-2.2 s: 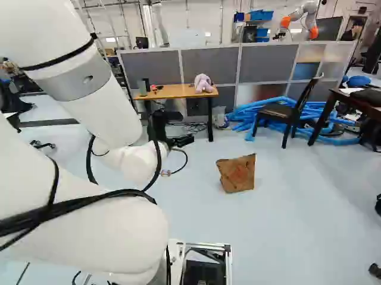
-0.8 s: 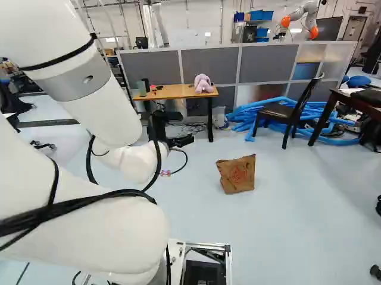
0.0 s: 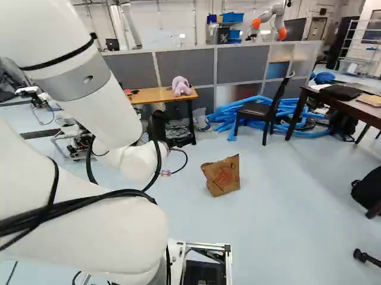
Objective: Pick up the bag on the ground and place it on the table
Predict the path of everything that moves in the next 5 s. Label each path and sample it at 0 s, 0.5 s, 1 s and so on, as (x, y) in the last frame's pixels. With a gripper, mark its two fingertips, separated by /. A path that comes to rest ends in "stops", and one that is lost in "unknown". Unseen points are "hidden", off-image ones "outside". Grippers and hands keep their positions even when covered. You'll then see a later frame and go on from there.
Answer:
brown paper bag: (222, 176) (205, 178) (195, 183) (193, 191) (192, 199) (190, 207) (188, 214) (187, 217) stops

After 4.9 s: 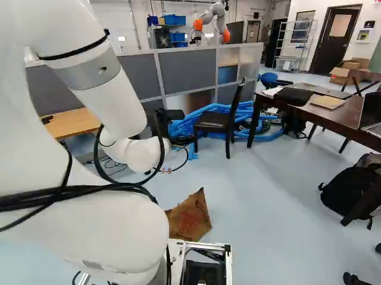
robot gripper: (194, 141)/(192, 137) (194, 143)/(192, 139) (194, 150)/(192, 145) (194, 159)/(192, 154) (193, 168)/(193, 163) (193, 175)/(194, 169) (193, 179)/(196, 173) (193, 183)/(196, 177) (193, 188)/(196, 183) (193, 194)/(196, 189) (191, 201)/(195, 196)

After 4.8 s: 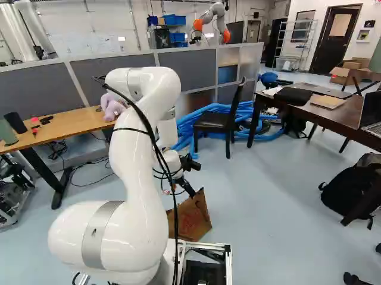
robot gripper: (192, 198)/(195, 194) (190, 205)/(193, 201) (189, 209)/(193, 205) (189, 213)/(192, 209) (189, 216)/(192, 211) (189, 218)/(193, 213) (188, 219)/(190, 214) (186, 217)/(188, 214) (185, 215)/(187, 213) (184, 211)/(186, 209) (183, 207)/(185, 205)

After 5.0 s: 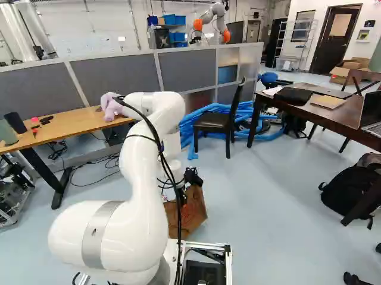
brown paper bag: (184, 213) (183, 210) (182, 207) (182, 205) (182, 202) (181, 199) (180, 197) (180, 195) (179, 192) (177, 188) (176, 185)
robot gripper: (183, 207)/(185, 205) (182, 204)/(184, 201) (181, 200)/(184, 198) (181, 198)/(183, 196) (180, 196)/(183, 194) (180, 193)/(182, 191) (178, 190)/(181, 188) (178, 187)/(180, 185) (177, 184)/(179, 181) (176, 180)/(179, 178) (176, 177)/(178, 174)

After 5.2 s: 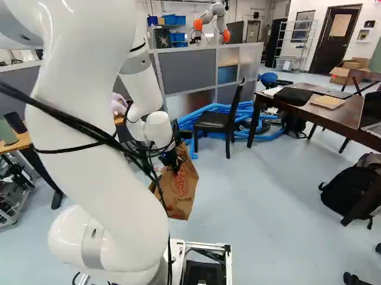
brown paper bag: (176, 183) (175, 180) (176, 176) (177, 171) (179, 165) (180, 158) (183, 151) (188, 142) (191, 132) (187, 125) (177, 119)
robot gripper: (176, 175)/(178, 173) (176, 170)/(179, 168) (177, 165)/(179, 163) (177, 159)/(179, 157) (178, 151)/(180, 149) (179, 143)/(181, 141) (180, 133)/(182, 131) (182, 121)/(184, 119) (183, 110)/(186, 109) (181, 105)/(184, 103) (175, 99)/(177, 98)

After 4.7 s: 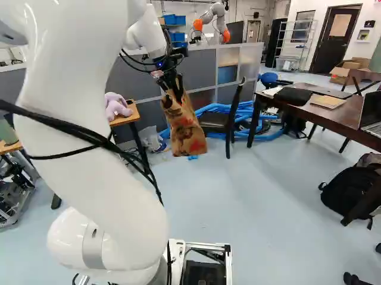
brown paper bag: (185, 123) (172, 116) (161, 109) (158, 101) (155, 95) stops
robot gripper: (180, 103)/(182, 102) (171, 97)/(174, 95) (161, 90)/(164, 88) (159, 82)/(161, 80) (157, 75)/(159, 73) stops

